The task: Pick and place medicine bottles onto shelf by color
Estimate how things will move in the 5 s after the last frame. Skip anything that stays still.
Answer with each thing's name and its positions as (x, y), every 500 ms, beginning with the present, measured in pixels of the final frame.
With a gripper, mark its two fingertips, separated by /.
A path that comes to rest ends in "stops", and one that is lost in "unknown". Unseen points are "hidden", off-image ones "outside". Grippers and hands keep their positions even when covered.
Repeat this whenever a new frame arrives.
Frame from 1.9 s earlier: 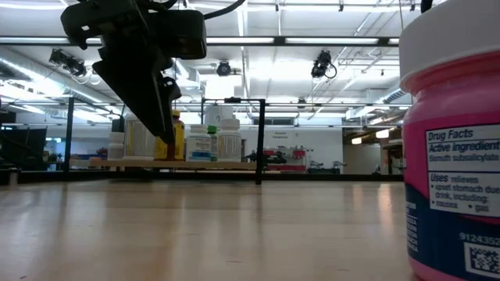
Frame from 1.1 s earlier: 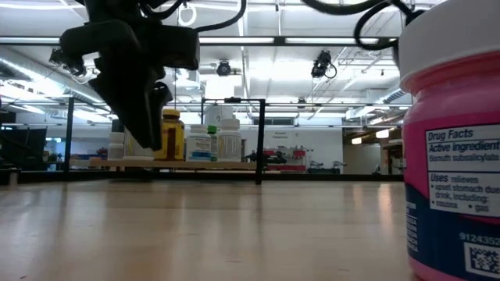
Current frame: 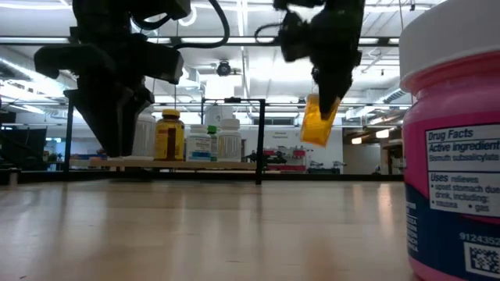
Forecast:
orange pill bottle with white cap: (320, 119) (269, 140) (263, 158) (265, 159) (255, 163) (256, 168) (256, 168) (256, 168) (259, 166) (205, 172) (191, 173)
robot's left gripper: (126, 156)/(115, 156) (92, 154)/(76, 157) (86, 149)/(68, 155) (91, 150)/(75, 156) (91, 150)/(76, 156) (92, 150)/(77, 156) (92, 150)/(77, 156) (94, 151)/(79, 156) (95, 151)/(80, 155) (95, 151)/(81, 155) (112, 145)/(99, 152)
robot's right gripper: (326, 105)/(329, 114) (274, 127)/(277, 133) (268, 146)/(272, 151) (268, 146)/(272, 151) (254, 151)/(261, 156) (255, 136)/(263, 145) (254, 111)/(259, 120) (256, 124)/(257, 125) (271, 145)/(271, 145) (268, 129)/(268, 129) (322, 131)/(322, 132)

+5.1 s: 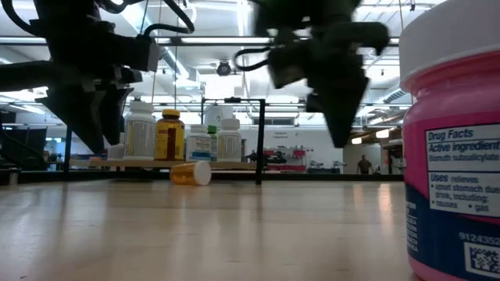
orange pill bottle with white cap: (191, 173) (191, 173) (191, 173) (190, 173) (187, 173) (184, 173) (177, 173) stops
robot's left gripper: (114, 144)/(100, 152) (167, 107)/(160, 107) (190, 126)/(175, 133) (204, 148)/(188, 158) (201, 168)/(184, 178) (200, 171)/(186, 179) (189, 168)/(179, 174) (185, 160)/(166, 168) (199, 156)/(165, 166) (191, 169)/(153, 175) (190, 172)/(158, 180)
robot's right gripper: (342, 138)/(342, 139) (385, 129)/(384, 130) (373, 136)/(373, 137) (362, 131)/(362, 132) (365, 135)/(365, 136) (366, 135)/(365, 136) (368, 134)/(367, 135) (372, 133)/(371, 134) (376, 132)/(376, 134) (387, 130)/(386, 131) (387, 130)/(387, 131)

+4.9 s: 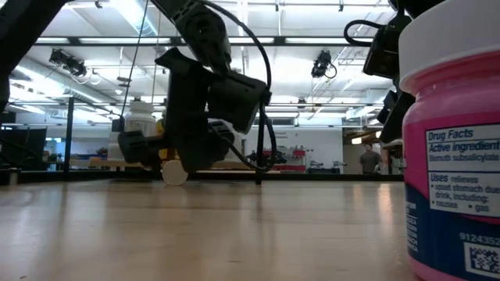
orange pill bottle with white cap: (175, 173) (174, 170) (170, 158) (198, 123) (233, 55) (237, 74) (234, 109) (242, 124) (240, 140) (241, 145) (243, 147)
robot's left gripper: (191, 171)/(156, 179) (183, 173)/(162, 178) (177, 159)/(156, 164) (208, 119)/(195, 120) (238, 48)/(239, 43) (241, 68)/(246, 63) (233, 108)/(240, 105) (242, 121)/(250, 117) (240, 137)/(248, 133) (241, 142)/(249, 139) (244, 148)/(252, 145)

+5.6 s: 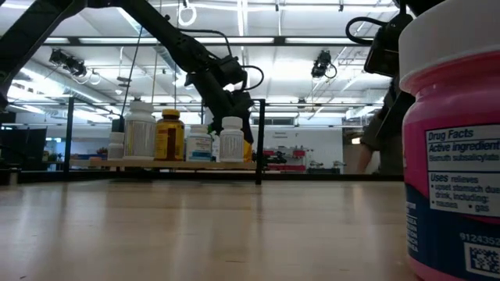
robot's left gripper: (242, 149)/(253, 144) (243, 115)/(253, 108) (241, 62)/(248, 46) (255, 46)/(257, 30) (215, 39)/(216, 25) (188, 76)/(188, 69) (187, 77)/(187, 76) (187, 77)/(186, 75) (187, 77)/(186, 75) (187, 76)/(187, 75) (188, 67)/(188, 66)
robot's right gripper: (384, 130)/(383, 131) (384, 130)/(384, 131) (338, 93)/(338, 95) (294, 116)/(294, 117) (247, 100)/(251, 105) (219, 124)/(219, 124) (228, 127)/(229, 127) (236, 128)/(236, 128) (238, 132)/(238, 132) (228, 108)/(229, 109) (263, 22)/(263, 24)

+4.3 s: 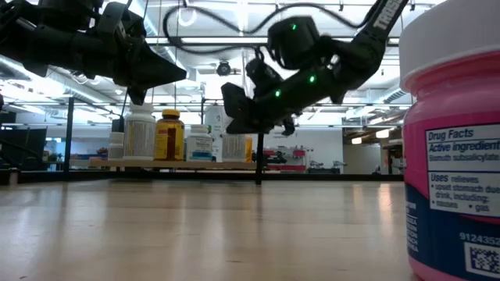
pink medicine bottle with white cap: (459, 142) (459, 142) (459, 142) (459, 142) (459, 142) (459, 142) (468, 142) (414, 148) (359, 154) (277, 159) (231, 163)
robot's left gripper: (187, 76)/(187, 75) (187, 76)/(187, 75) (190, 54)/(190, 52) (185, 61)/(184, 55) (175, 52)/(173, 45) (177, 57)/(175, 47) stops
robot's right gripper: (230, 127)/(230, 127) (240, 63)/(240, 65) outside outside outside outside outside/(417, 55) outside/(392, 70) (414, 39)/(362, 76) (263, 112)/(258, 119) (227, 139)/(230, 140)

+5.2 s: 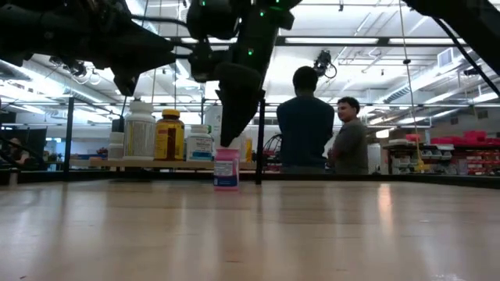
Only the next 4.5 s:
robot's left gripper: (176, 58)/(173, 47) (175, 70)/(172, 61) (171, 92)/(170, 85) (168, 94)/(166, 86) (165, 97)/(163, 89) (170, 91)/(167, 84) (194, 72)/(195, 63) (224, 107)/(227, 97) (226, 137)/(233, 131) (217, 148)/(224, 144)
robot's right gripper: (225, 142)/(229, 143) (224, 145)/(228, 145) (222, 146)/(227, 148) (241, 76)/(248, 88) (288, 67)/(284, 82) (324, 122)/(316, 128) (307, 121)/(308, 118) (321, 125)/(321, 123) (331, 124)/(330, 123) (332, 128)/(331, 127)

